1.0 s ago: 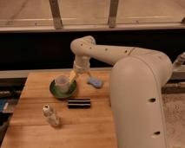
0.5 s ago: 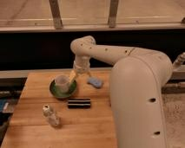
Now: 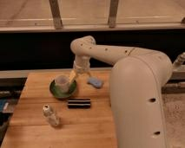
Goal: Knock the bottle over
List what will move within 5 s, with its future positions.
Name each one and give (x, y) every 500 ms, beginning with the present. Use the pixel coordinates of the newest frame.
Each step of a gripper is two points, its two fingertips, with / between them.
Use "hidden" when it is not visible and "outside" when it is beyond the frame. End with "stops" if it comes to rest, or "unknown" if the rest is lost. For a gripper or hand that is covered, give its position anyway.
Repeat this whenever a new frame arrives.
robot's right gripper: (71, 84)/(87, 78) (71, 84)/(87, 78) (71, 84)/(87, 78) (71, 83)/(88, 77) (70, 85)/(87, 78) (68, 97)/(86, 89) (62, 109)/(81, 100) (62, 109)/(81, 100) (67, 115)/(86, 106) (63, 125)/(83, 115) (52, 130)/(72, 117)

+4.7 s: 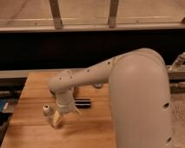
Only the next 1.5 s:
clear plastic bottle with white cap: (51, 116) (50, 112) (49, 109) (47, 106)
robot's right gripper: (59, 128)/(79, 117) (48, 129)/(68, 116) (45, 119)/(64, 107) (46, 107)/(65, 97)

